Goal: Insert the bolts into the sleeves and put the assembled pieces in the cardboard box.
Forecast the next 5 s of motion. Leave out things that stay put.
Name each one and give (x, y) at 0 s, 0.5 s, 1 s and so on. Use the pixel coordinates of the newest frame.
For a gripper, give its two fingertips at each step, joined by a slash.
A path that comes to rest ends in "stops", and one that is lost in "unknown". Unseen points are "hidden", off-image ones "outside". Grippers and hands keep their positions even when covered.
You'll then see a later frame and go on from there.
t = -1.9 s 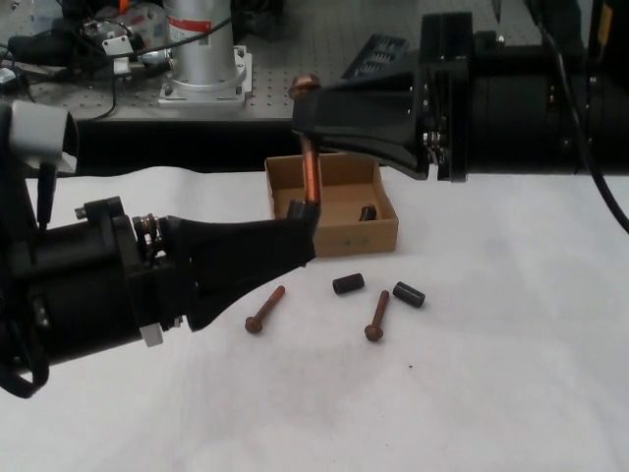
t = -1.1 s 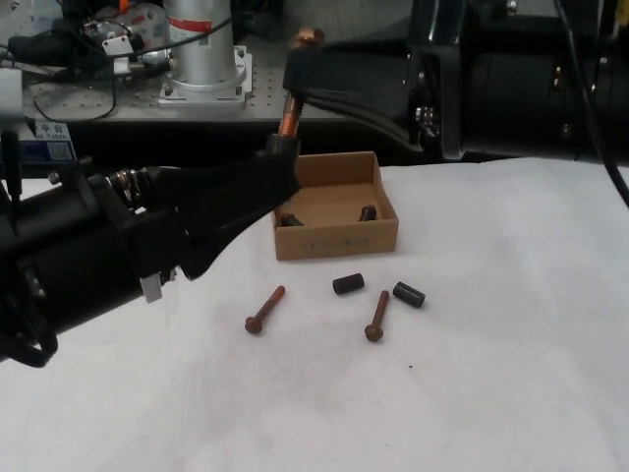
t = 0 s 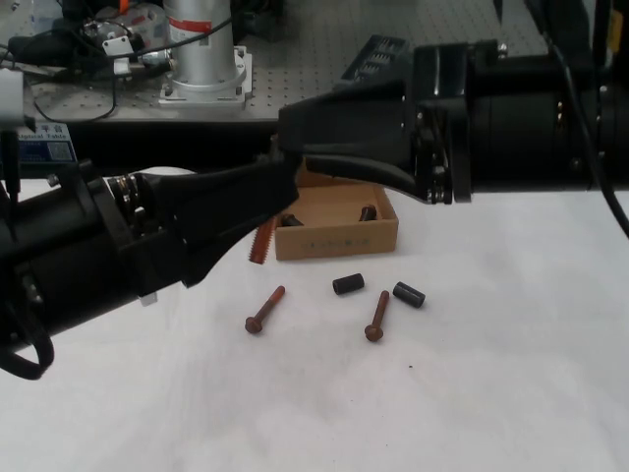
copper bolt: (270, 202) (295, 178) (320, 155) (321, 173) (328, 207) (340, 217) stops
black sleeve: (281, 169) (302, 156) (324, 143) (323, 165) (330, 201) (341, 214) stops
robot's left gripper: (262, 171)/(271, 174) (256, 163)/(267, 168) (327, 141)/(337, 141) (331, 168)/(341, 167) (318, 179)/(333, 177) (343, 175)/(351, 172) (355, 84)/(355, 83) (198, 275)/(198, 275) (117, 347)/(118, 348) stops
robot's right gripper: (284, 125)/(308, 148) (332, 176)/(354, 192) (511, 218)/(513, 219) (525, 218)/(527, 219) (524, 218)/(526, 219) (524, 218)/(526, 219) (532, 252)/(534, 253) (624, 358)/(626, 357) outside (527, 342)/(549, 329) (409, 275)/(424, 258)

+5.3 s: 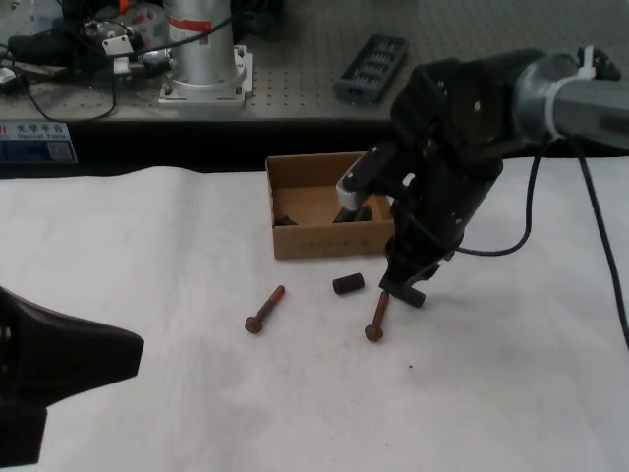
black sleeve: (409, 294) (409, 294) hidden hidden (457, 254) (541, 295) (577, 341) (597, 367) (593, 364) (595, 363) (569, 313)
robot's left gripper: (122, 342)/(122, 342) (129, 379)/(130, 380) (141, 368)/(142, 369) (141, 368)/(142, 369) (145, 325)/(146, 325) (209, 290)/(227, 299) (269, 268)/(286, 277) (273, 297)/(287, 309) (272, 303)/(280, 310) (271, 308)/(275, 313) (279, 311)/(275, 317)
robot's right gripper: (397, 292)/(410, 275) (404, 301)/(415, 283) (407, 312)/(416, 296) (411, 307)/(415, 299) (462, 250)/(468, 243) (560, 320)/(566, 310) (615, 384)/(621, 373) (601, 387)/(607, 375) (603, 383)/(610, 372) (603, 382)/(609, 371) (569, 320)/(575, 308)

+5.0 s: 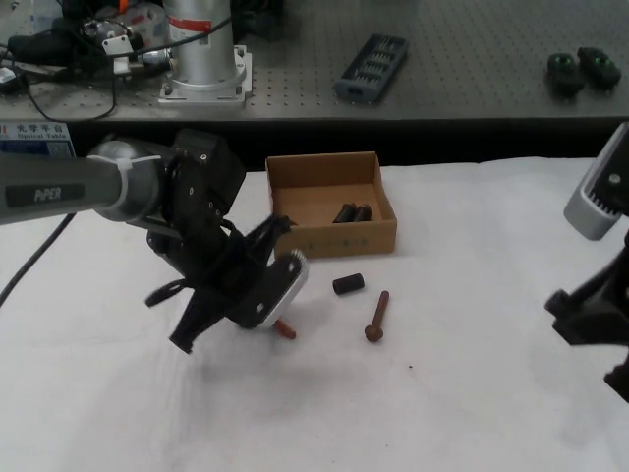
black sleeve: (569, 313) (561, 299) (561, 319) (571, 341) (593, 379) (598, 387) (598, 389) (599, 389) (599, 389) (600, 391) (603, 394)
robot's left gripper: (279, 311)/(275, 317) (285, 314)/(278, 318) (303, 309)/(273, 325) (300, 258)/(301, 293) (252, 301)/(282, 289) (266, 285)/(294, 275) (270, 309)/(297, 301) (266, 303)/(288, 297) (269, 312)/(289, 302) (280, 321)/(301, 312) (275, 316)/(283, 314)
robot's right gripper: (569, 320)/(575, 308) (565, 313)/(571, 301) (565, 339)/(571, 327) (572, 353)/(579, 343) (603, 408)/(612, 399) (603, 408)/(612, 399) (605, 410)/(613, 401) (605, 410)/(613, 401) (605, 411)/(614, 402) (606, 412)/(614, 403) (610, 417)/(619, 407)

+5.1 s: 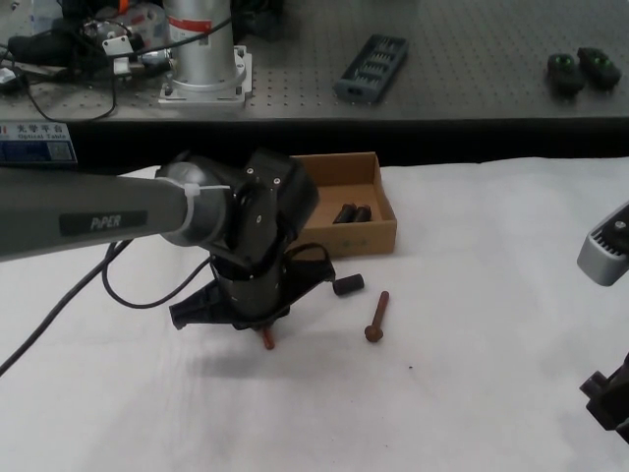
copper bolt: (263, 321) (266, 295) (263, 196) (224, 177) (223, 163) (222, 150) (221, 138) (218, 135) (217, 127) (218, 124) (222, 130)
black sleeve: (603, 394) (586, 389) (486, 356) (349, 318) (308, 288) (267, 257) (234, 232) (233, 228) (231, 219) (226, 203) (232, 196)
robot's left gripper: (272, 315)/(280, 312) (279, 302)/(287, 302) (284, 168)/(293, 167) (213, 149)/(221, 147) (223, 114)/(229, 112) (214, 99)/(220, 96) (215, 122)/(221, 119) (214, 122)/(220, 118) (212, 112)/(218, 109) stops
robot's right gripper: (610, 417)/(619, 407) (607, 418)/(615, 408) (463, 364)/(470, 355) (305, 333)/(312, 325) (223, 260)/(231, 256) (225, 255)/(234, 251) (219, 237)/(228, 234) (219, 235)/(228, 232) (218, 221)/(227, 219) (213, 199)/(222, 198) (228, 191)/(236, 190)

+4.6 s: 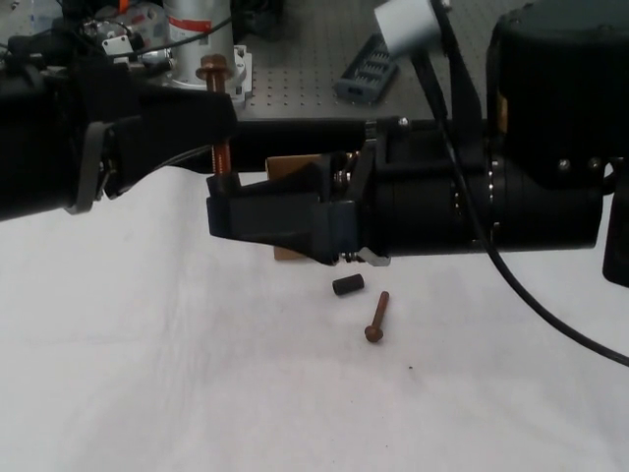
copper bolt: (218, 123) (224, 133) (231, 146) (258, 151) (297, 152) (336, 153) (328, 180) (310, 202) (293, 208) (292, 208) (297, 207)
black sleeve: (225, 200) (234, 195) (243, 196) (266, 184) (300, 162) (333, 140) (326, 169) (309, 195) (292, 201) (289, 200) (295, 199)
robot's left gripper: (213, 110)/(218, 106) (215, 115)/(220, 112) (221, 131)/(226, 129) (227, 143)/(250, 131) (137, 121)/(174, 115) outside outside outside outside outside outside
robot's right gripper: (213, 200)/(222, 198) (227, 193)/(235, 192) (235, 200)/(242, 197) (246, 191)/(253, 188) (297, 193)/(305, 191) (324, 144)/(331, 146) (321, 200)/(328, 201) (318, 168)/(338, 170) (354, 186)/(376, 185) (376, 203)/(401, 196) (483, 388)/(509, 370)

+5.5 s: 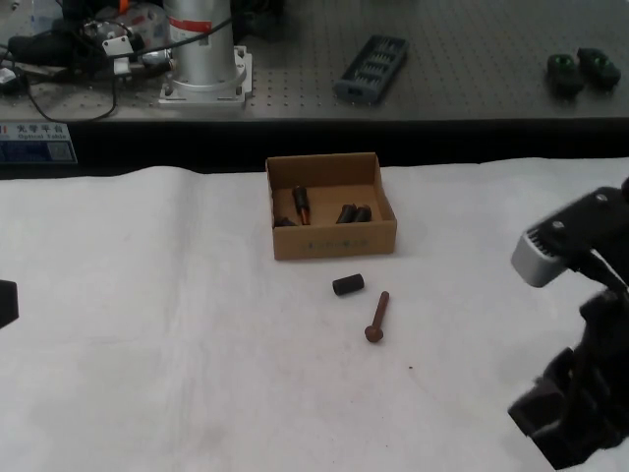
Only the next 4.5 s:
robot's left gripper: outside outside outside outside outside/(0, 427) outside outside outside outside outside/(0, 418)
robot's right gripper: (524, 421)/(548, 399) (436, 289)/(440, 268) (381, 287)/(377, 268) (381, 312)/(371, 296) (386, 316)/(374, 301) (393, 316)/(381, 303) (386, 320)/(373, 307) (384, 331)/(374, 322) (383, 330)/(380, 327) (370, 315)/(368, 310)

